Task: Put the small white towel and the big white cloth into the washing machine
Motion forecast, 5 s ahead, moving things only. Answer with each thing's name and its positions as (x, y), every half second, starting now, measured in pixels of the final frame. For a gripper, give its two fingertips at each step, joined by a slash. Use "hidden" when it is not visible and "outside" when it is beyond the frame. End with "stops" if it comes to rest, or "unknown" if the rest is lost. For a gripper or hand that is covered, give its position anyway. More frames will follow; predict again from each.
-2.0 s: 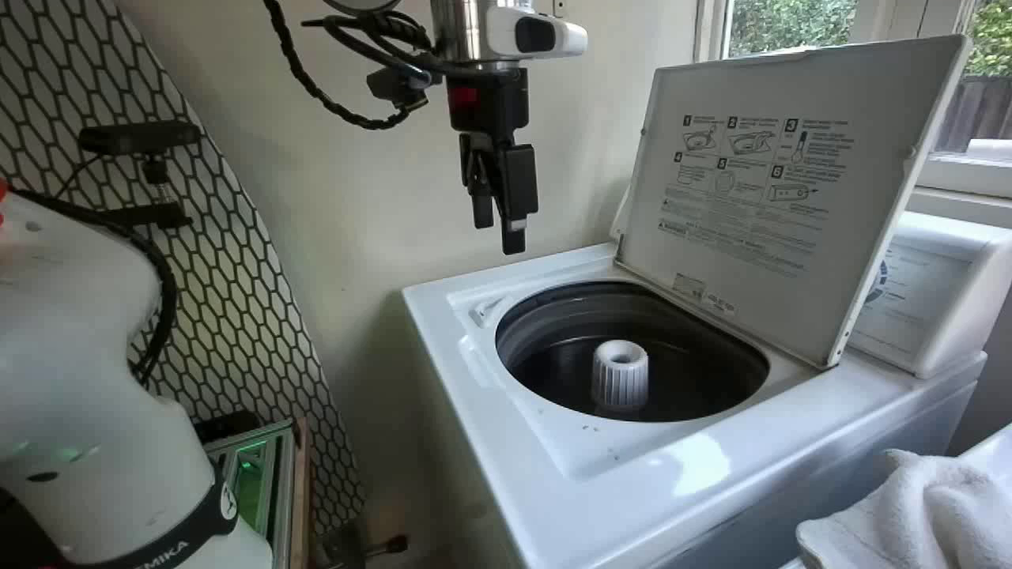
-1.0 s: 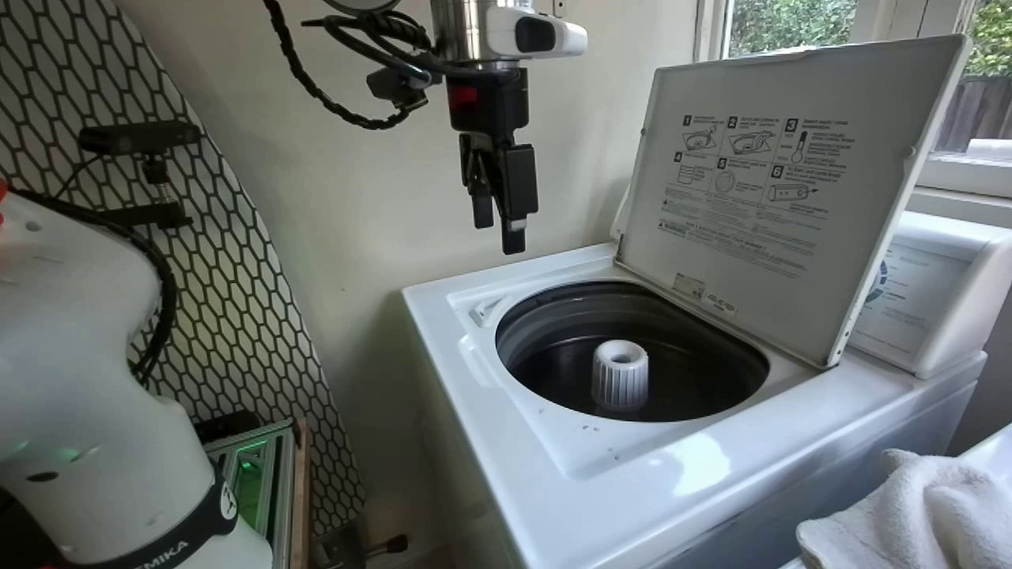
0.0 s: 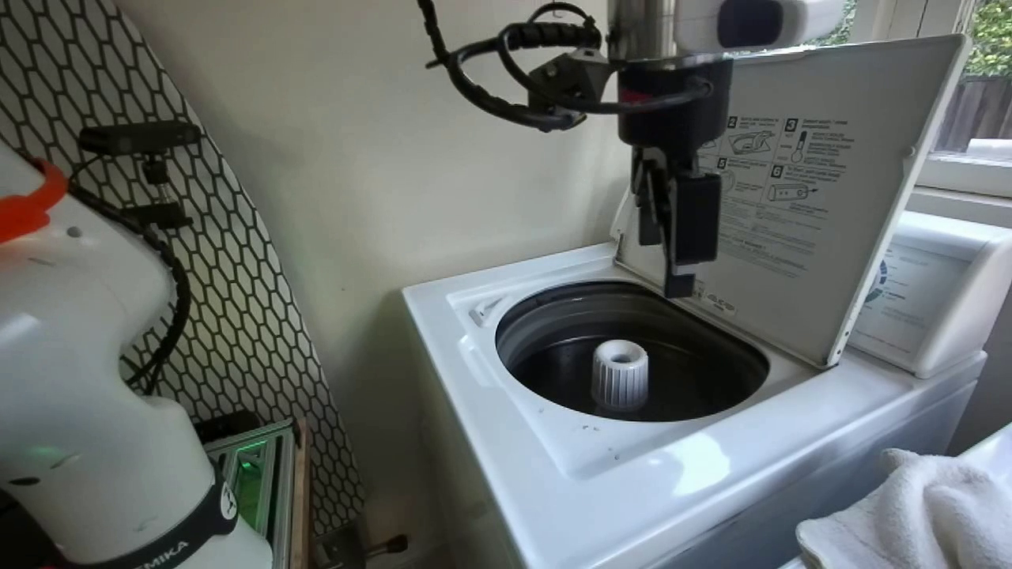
small white towel: (922, 528) (922, 528) (922, 528) (922, 528) (922, 528) (922, 528) (923, 524) (918, 479) (914, 435) (763, 320) (675, 300)
gripper: (677, 296)/(650, 248) (790, 349)/(774, 300) (833, 388)/(820, 334) (879, 410)/(867, 353) (952, 468)/(946, 408) (972, 516)/(971, 459) (987, 543)/(986, 506) (993, 518)/(993, 513) (950, 383)/(947, 379) (785, 263)/(782, 261) (689, 250)/(685, 248)

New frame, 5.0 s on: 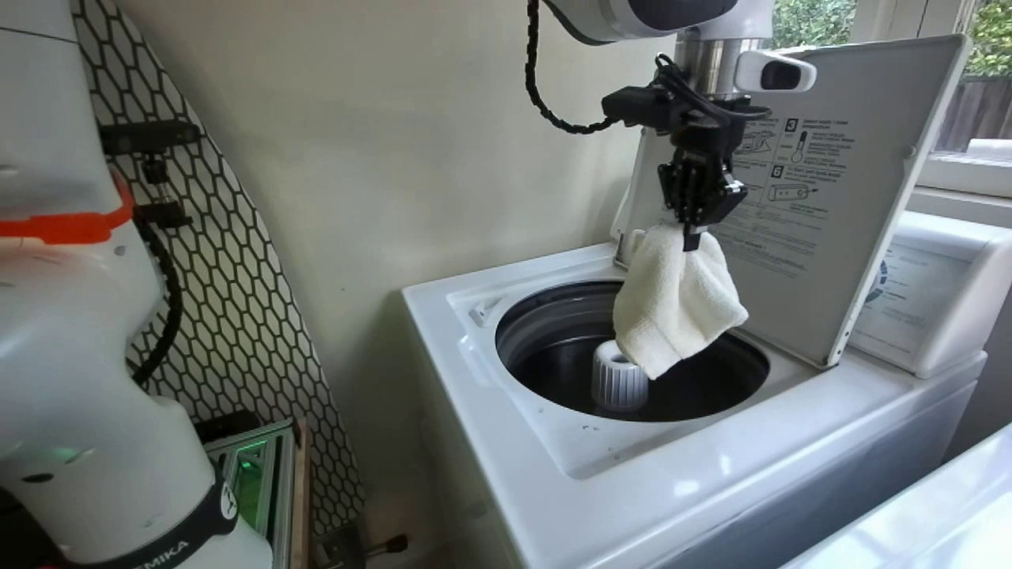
gripper: (689, 250)/(685, 248) (675, 254)/(670, 252) (675, 254)/(671, 252) (675, 249)/(666, 244) (716, 250)/(681, 232) (867, 293)/(814, 256) outside/(983, 367) outside outside outside outside

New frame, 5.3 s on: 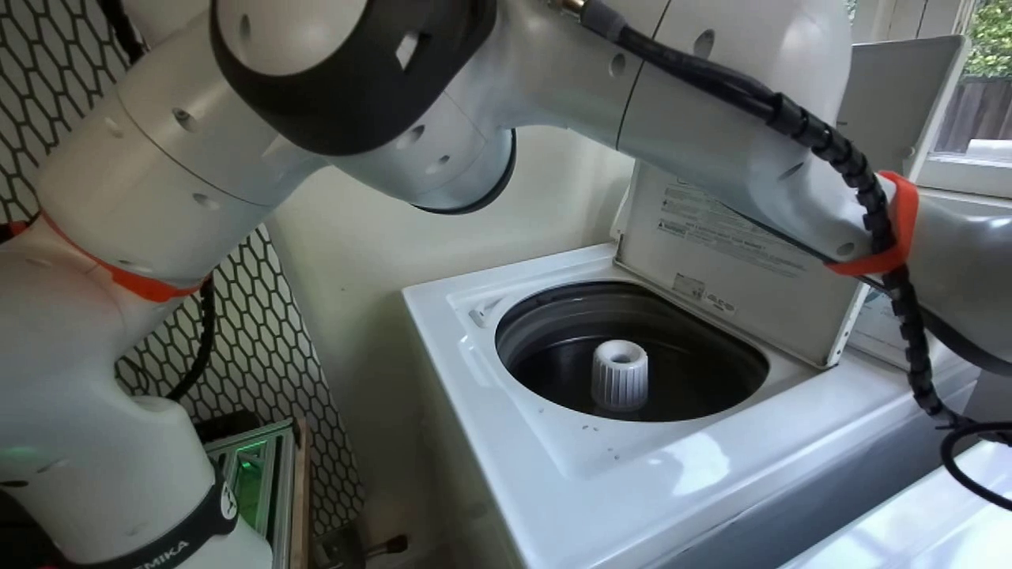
big white cloth: hidden hidden hidden hidden hidden (950, 323) (888, 348) (879, 306) (838, 217) (705, 201) (639, 216)
gripper: outside outside outside outside outside (962, 69)/(961, 68) (891, 81)/(890, 80) (871, 50)/(871, 49) outside outside (655, 3)/(654, 3)

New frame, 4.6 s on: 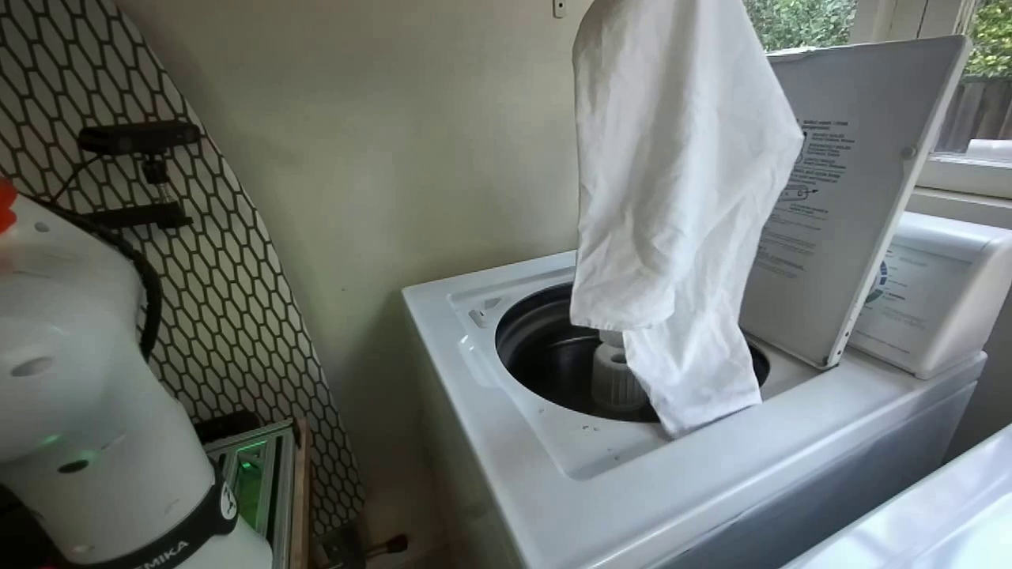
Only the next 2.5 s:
big white cloth: (677, 202) (634, 228) (650, 381) hidden hidden hidden
gripper: outside (663, 29)/(662, 29) (706, 144)/(688, 137) (686, 121)/(635, 102) (607, 108)/(555, 74) (602, 107)/(551, 72)

